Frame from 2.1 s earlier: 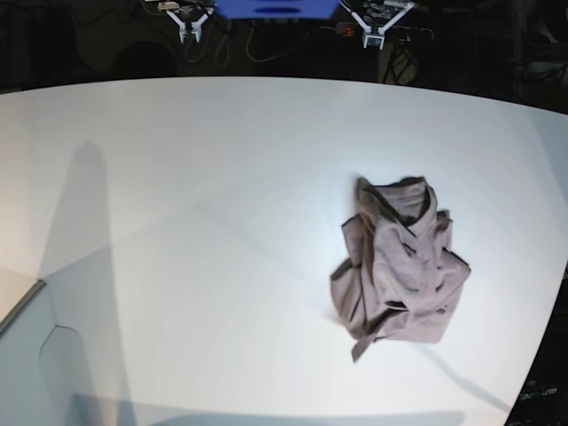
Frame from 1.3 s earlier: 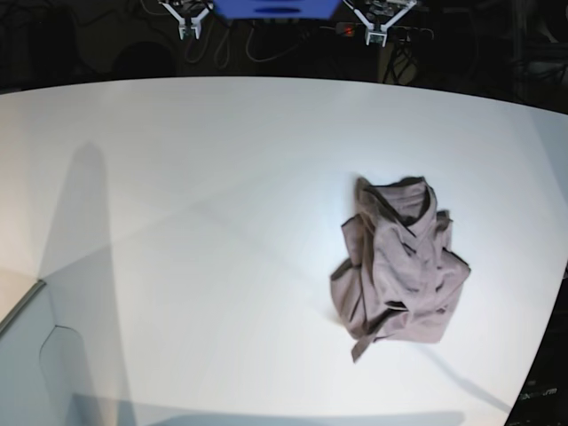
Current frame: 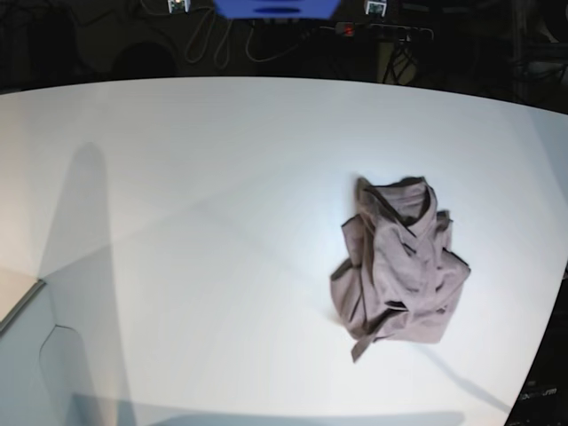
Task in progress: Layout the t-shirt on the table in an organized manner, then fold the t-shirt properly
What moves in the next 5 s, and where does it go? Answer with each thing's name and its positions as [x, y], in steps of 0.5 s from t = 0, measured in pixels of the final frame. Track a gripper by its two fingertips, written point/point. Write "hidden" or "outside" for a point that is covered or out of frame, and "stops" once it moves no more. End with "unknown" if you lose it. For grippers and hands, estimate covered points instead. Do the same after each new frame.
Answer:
robot's left gripper: outside [378, 4]/[377, 4] [385, 89]/[385, 89] [406, 137]/[372, 132] [455, 171]/[419, 176] [464, 171]/[433, 183] [501, 177]/[469, 189] outside/[545, 171] outside/[547, 153] [566, 120]/[541, 138] [566, 111]/[540, 128]
robot's right gripper: outside [168, 5]/[167, 5] [149, 64]/[148, 64] [159, 105]/[158, 106] [217, 119]/[186, 122] [218, 117]/[187, 121] [280, 135]/[248, 143] [322, 150]/[291, 162] [356, 151]/[324, 168] [383, 180]/[355, 198] [379, 203]/[352, 221]

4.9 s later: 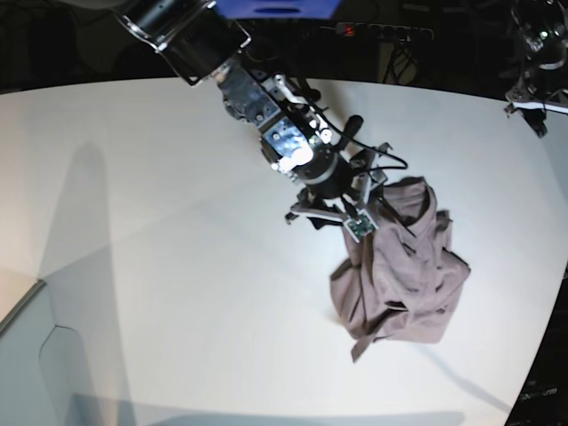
mauve t-shirt: [400, 268] [400, 268] [400, 268] [363, 262] [305, 251] [294, 247] [294, 247] [294, 247] [295, 244] [296, 240] [300, 227]
robot's left gripper: [566, 111]/[540, 129] [565, 111]/[540, 128] [565, 111]/[539, 128] [544, 127]/[516, 143] [490, 216]/[457, 229] [419, 274]/[386, 283] [393, 277]/[362, 286] [389, 273]/[362, 281] [369, 261]/[369, 261] [380, 257]/[380, 257] [406, 157]/[405, 157]
robot's right gripper: [377, 202]/[350, 220] [376, 203]/[350, 221] [361, 217]/[358, 219] [259, 252]/[255, 253] [134, 229]/[131, 229] [138, 203]/[115, 202] [139, 176]/[116, 175] [140, 173]/[117, 172] [140, 174]/[117, 173] [145, 178]/[122, 177] [141, 184]/[118, 183]

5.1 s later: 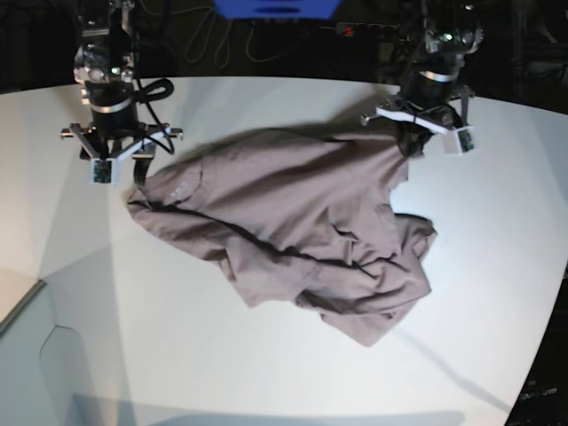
mauve t-shirt: [301, 222] [309, 210] [309, 210] [309, 210] [309, 210] [309, 210] [309, 210] [309, 210] [309, 210] [304, 229] [296, 263]
robot's left gripper: [408, 151]/[408, 151] [430, 160]/[422, 164] [444, 168]/[429, 176] [486, 169]/[453, 188] [502, 170]/[471, 190] [508, 231]/[478, 253] [481, 274]/[451, 297] [450, 268]/[422, 290] [427, 278]/[406, 291] [419, 312]/[418, 313] [425, 395]/[423, 396]
robot's right gripper: [142, 182]/[118, 181] [142, 175]/[119, 174] [145, 172]/[121, 171] [159, 211]/[135, 212] [235, 246]/[206, 256] [243, 225]/[218, 236] [238, 221]/[213, 232] [235, 218]/[210, 228] [234, 215]/[209, 226] [202, 225]/[199, 226] [140, 332]/[136, 333]

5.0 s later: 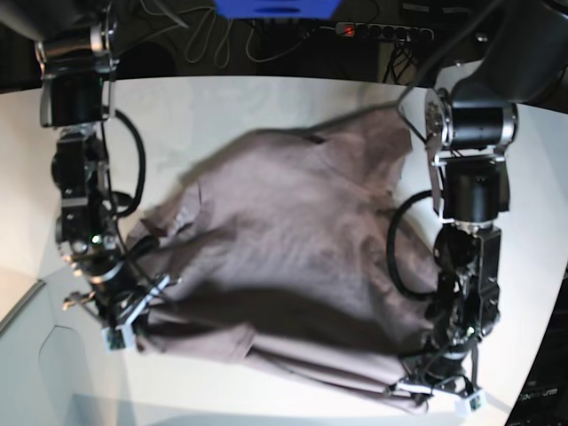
mauve t-shirt: [297, 257] [281, 300] [273, 283] [271, 247] [271, 238] [271, 237] [278, 232] [283, 224] [284, 216] stops
robot's left gripper: [424, 390]/[422, 391] outside [415, 267]/[413, 268] [424, 207]/[399, 220] [449, 233]/[428, 252] [415, 224]/[403, 235] [413, 230]/[411, 231] [399, 172]/[391, 178] [469, 190]/[458, 203] [455, 203]/[446, 216] [428, 232]/[417, 244]
robot's right gripper: [143, 325]/[140, 326] [102, 403]/[98, 403] [135, 263]/[131, 264] [141, 205]/[137, 205] stops

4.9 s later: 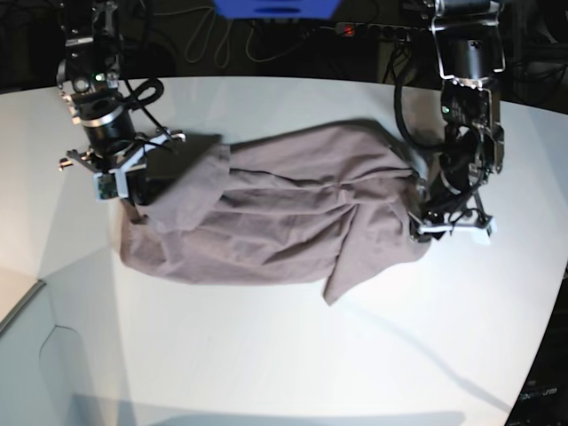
mauve t-shirt: [283, 211] [283, 211] [282, 211] [281, 211] [281, 211] [281, 211] [281, 211] [277, 230] [277, 278] [268, 318] [280, 308]
robot's left gripper: [429, 226]/[418, 239] [417, 237]/[405, 248] [382, 243]/[381, 243] [398, 263]/[393, 267] [440, 168]/[424, 186] [437, 162]/[426, 177] [412, 183]/[401, 196] [455, 256]/[455, 256] [487, 354]/[486, 354] outside outside
robot's right gripper: [142, 202]/[138, 203] [142, 203]/[138, 204] [144, 197]/[140, 198] [143, 198]/[139, 199] [144, 203]/[140, 204] [143, 202]/[139, 203] [143, 203]/[139, 203] [109, 224]/[105, 224] [83, 330]/[78, 330] outside outside

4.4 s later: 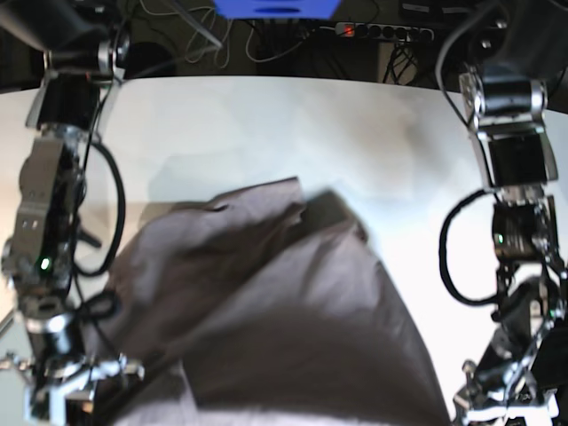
mauve t-shirt: [266, 319] [277, 310] [288, 301] [299, 272] [304, 255] [304, 255] [305, 254] [311, 252] [317, 245] [321, 241] [322, 240]
robot's left gripper: outside outside [444, 393]/[443, 394] [472, 220]/[472, 221] [486, 183]/[461, 208] [489, 144]/[472, 173] [468, 167]/[451, 196] [472, 178]/[471, 178] [490, 175]/[489, 175] [501, 160]/[501, 161] [499, 148]/[499, 148]
robot's right gripper: outside outside [115, 338]/[111, 338] [161, 186]/[158, 186] [147, 190]/[123, 192] [145, 164]/[122, 165] [145, 152]/[122, 153] [144, 153]/[121, 155] [145, 154]/[122, 155] [198, 156]/[163, 162] [234, 196]/[204, 214]

